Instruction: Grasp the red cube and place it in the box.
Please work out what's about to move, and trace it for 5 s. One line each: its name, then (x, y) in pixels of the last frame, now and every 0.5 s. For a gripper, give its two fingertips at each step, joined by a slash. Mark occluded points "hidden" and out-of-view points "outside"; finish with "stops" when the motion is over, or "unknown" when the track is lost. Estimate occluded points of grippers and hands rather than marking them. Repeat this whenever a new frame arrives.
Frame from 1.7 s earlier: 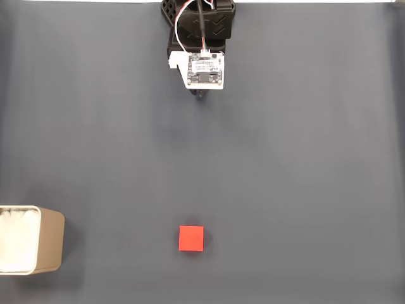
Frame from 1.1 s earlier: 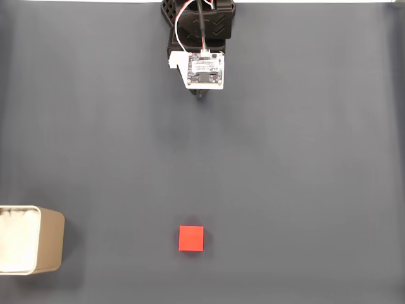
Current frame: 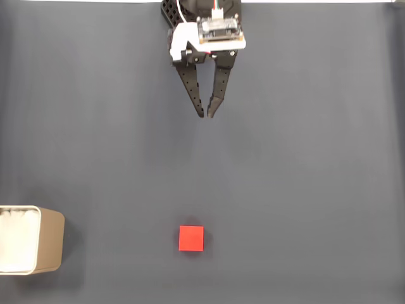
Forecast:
black robot gripper: (202, 117)/(210, 118) (203, 131)/(212, 132) (204, 144)/(213, 146) (200, 159)/(209, 161) (196, 173)/(205, 175) (188, 187)/(202, 189) (180, 200)/(210, 204) (177, 213)/(227, 217) (177, 220)/(230, 222) (175, 227)/(231, 228) (174, 231)/(232, 233)

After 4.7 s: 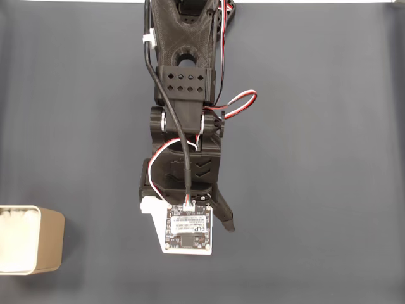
red cube: hidden hidden hidden (191, 238) (191, 238) (191, 238) (191, 238) (192, 238) (185, 238) hidden (127, 248)
black robot gripper: (174, 229)/(232, 231) (174, 233)/(232, 235) (174, 237)/(231, 239) (175, 240)/(230, 242) (176, 240)/(230, 242) (178, 241)/(224, 242) (179, 241)/(212, 243) (180, 242)/(205, 244) (172, 241)/(198, 244) (151, 245)/(180, 250) (118, 252)/(152, 260)

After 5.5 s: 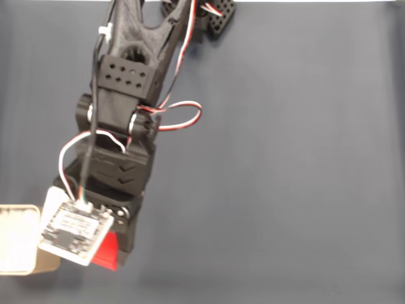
red cube: (101, 249) (71, 251) (49, 257) (24, 256) (6, 250) (1, 244) (1, 238) (1, 237) (14, 249) (18, 247) (18, 241)
black robot gripper: (82, 252)/(120, 265) (50, 251)/(88, 270) (26, 255)/(63, 276) (7, 252)/(37, 275) (0, 244)/(17, 269) (0, 237)/(7, 263) (0, 231)/(1, 258) (0, 229)/(0, 257) (0, 229)/(32, 265) (0, 229)/(54, 266) (0, 229)/(67, 265)

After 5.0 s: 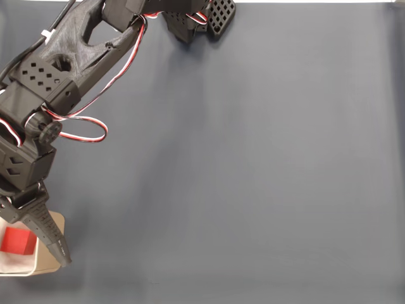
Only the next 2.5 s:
black robot gripper: (0, 229)/(67, 265) (2, 232)/(59, 261) (35, 229)/(48, 235) (154, 168)/(164, 171) (199, 114)/(206, 116) (197, 94)/(203, 97)

